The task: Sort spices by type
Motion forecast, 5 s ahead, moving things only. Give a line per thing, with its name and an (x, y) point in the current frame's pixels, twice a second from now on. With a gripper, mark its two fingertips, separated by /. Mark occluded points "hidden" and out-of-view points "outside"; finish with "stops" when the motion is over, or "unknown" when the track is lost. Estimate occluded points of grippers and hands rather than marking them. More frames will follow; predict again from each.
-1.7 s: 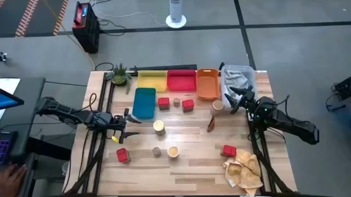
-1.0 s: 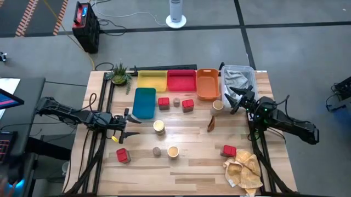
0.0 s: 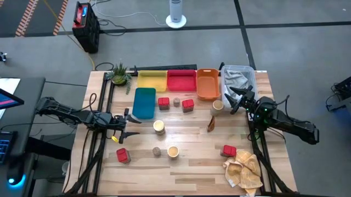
robot's left gripper: (141, 124)/(140, 133) (141, 124)/(140, 133) (141, 124)/(140, 133) (141, 124)/(140, 133) (141, 121)/(140, 131) (142, 123)/(141, 130) (142, 122)/(141, 128) (144, 120)/(143, 129) (149, 120)/(149, 130) (157, 117)/(158, 127) (162, 121)/(163, 133)
robot's right gripper: (224, 94)/(229, 88) (224, 94)/(229, 88) (224, 94)/(229, 88) (224, 94)/(229, 88) (224, 94)/(229, 88) (226, 91)/(229, 87) (226, 91)/(228, 89) (222, 105)/(222, 99) (220, 106)/(222, 97) (207, 103)/(209, 92) (199, 103)/(202, 90)

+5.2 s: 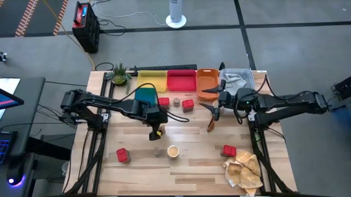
paper cup of spice: (159, 127) (159, 127) (160, 127) (159, 112) (150, 86) (144, 76) (144, 79) stops
robot's left gripper: (162, 119)/(162, 132) (160, 120)/(161, 132) (161, 122)/(161, 131) (156, 104)/(157, 114) (149, 79)/(153, 87) (142, 73)/(147, 79) (142, 72)/(149, 79) (161, 93)/(162, 104) (172, 128)/(172, 141) (178, 145)/(175, 159) (177, 144)/(173, 159)
robot's right gripper: (199, 104)/(202, 91) (199, 103)/(202, 91) (199, 102)/(203, 90) (199, 102)/(203, 90) (199, 102)/(202, 90) (198, 100)/(202, 89) (198, 101)/(202, 89) (202, 98)/(206, 87) (206, 100)/(211, 90) stops

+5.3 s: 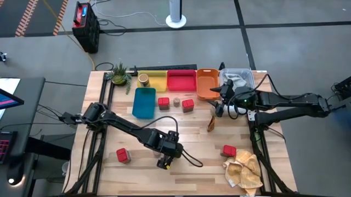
robot's left gripper: (178, 146)/(173, 160) (177, 142)/(175, 153) (172, 96)/(174, 106) (154, 67)/(160, 74) (154, 72)/(159, 79) (153, 73)/(158, 81) (153, 71)/(159, 80) (165, 78)/(167, 89) (173, 97)/(173, 109) (176, 103)/(177, 115) (165, 98)/(166, 111)
robot's right gripper: (205, 99)/(210, 89) (205, 99)/(210, 89) (205, 99)/(210, 89) (205, 99)/(210, 89) (205, 100)/(209, 89) (205, 100)/(209, 89) (205, 100)/(209, 90) (204, 101)/(208, 91) (207, 102)/(212, 93) (208, 107)/(210, 96) (213, 109)/(214, 95)

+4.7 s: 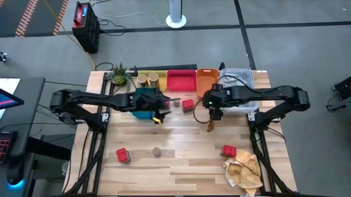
robot's left gripper: (170, 99)/(172, 111) (164, 98)/(166, 111) (163, 99)/(164, 111) (163, 99)/(164, 112) (162, 100)/(163, 112) (162, 105)/(163, 117) (163, 104)/(164, 116) (162, 105)/(163, 117) (161, 105)/(162, 117) (159, 107)/(160, 119) (159, 109)/(160, 120)
robot's right gripper: (208, 109)/(209, 97) (217, 109)/(216, 96) (218, 112)/(217, 100) (217, 112)/(217, 103) (203, 118)/(201, 108) (199, 129)/(193, 121) (201, 137)/(196, 127) (212, 138)/(207, 128) (208, 140)/(203, 127) (207, 139)/(203, 124) (219, 137)/(217, 123)

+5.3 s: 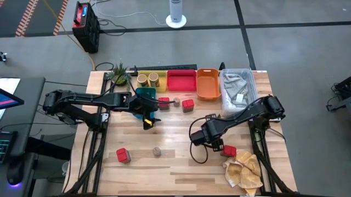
robot's left gripper: (160, 108)/(161, 120) (160, 108)/(161, 120) (167, 118)/(166, 130) (180, 126)/(179, 139) (192, 129)/(189, 143) (192, 132)/(188, 147) (192, 133)/(188, 147) (191, 135)/(188, 145) (188, 113)/(186, 124) (178, 81)/(180, 91) (165, 66)/(170, 74)
robot's right gripper: (216, 139)/(213, 127) (199, 141)/(196, 131) (199, 136)/(198, 125) (201, 120)/(203, 109) (208, 100)/(214, 90) (210, 101)/(217, 91) stops

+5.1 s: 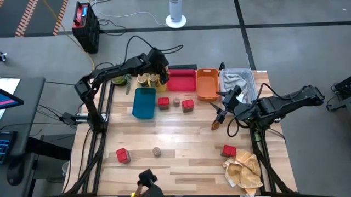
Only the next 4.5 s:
robot's left gripper: (164, 67)/(168, 74) (158, 70)/(163, 77) (158, 74)/(163, 81) (158, 75)/(163, 83) (161, 64)/(167, 73) (165, 71)/(169, 84) (160, 126)/(158, 140) (160, 143)/(158, 157) (159, 145)/(156, 156) (160, 147)/(159, 153)

